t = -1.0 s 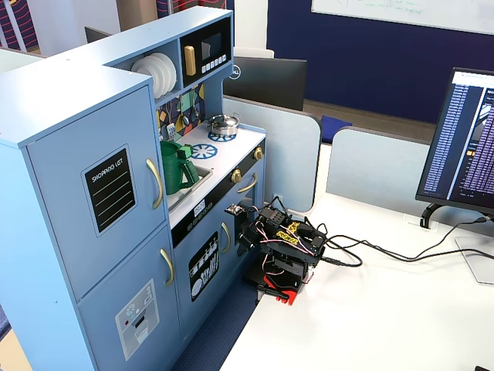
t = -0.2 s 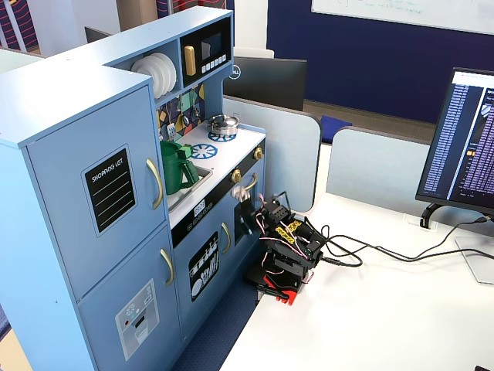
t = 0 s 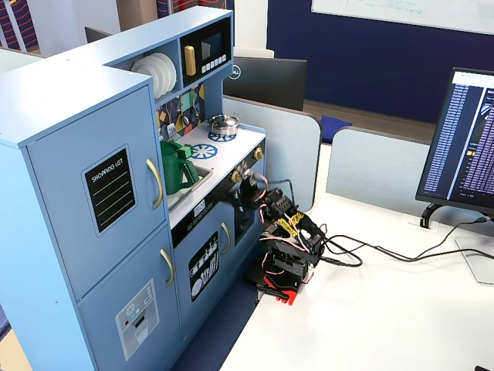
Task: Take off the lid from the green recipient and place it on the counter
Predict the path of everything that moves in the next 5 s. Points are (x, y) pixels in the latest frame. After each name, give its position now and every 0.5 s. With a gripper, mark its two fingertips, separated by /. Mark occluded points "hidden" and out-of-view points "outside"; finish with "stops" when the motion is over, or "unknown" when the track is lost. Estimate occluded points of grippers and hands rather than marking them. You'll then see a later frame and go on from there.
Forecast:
green lid: (170, 150) (170, 150) (170, 150) (170, 150) (170, 150) (169, 148) (170, 144) (202, 129) (211, 141) (209, 154) (209, 157)
black robot gripper: (239, 220)/(221, 200) (194, 170)/(211, 155) (181, 161)/(197, 145) (176, 159)/(190, 145) (172, 157)/(184, 147) (174, 153)/(178, 150) (174, 147)/(178, 144) (208, 134)/(211, 131) (217, 146)/(220, 143) (214, 156)/(224, 151) (229, 183)/(232, 175)

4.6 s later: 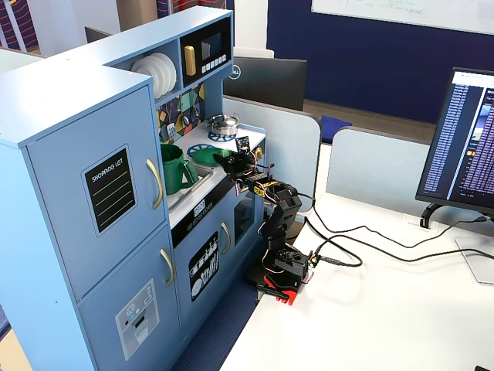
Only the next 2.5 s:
black robot gripper: (214, 157)/(225, 151) (233, 189)/(234, 181) (242, 223)/(237, 214) (228, 251)/(229, 249) (235, 259)/(235, 256) (235, 260)/(235, 257)

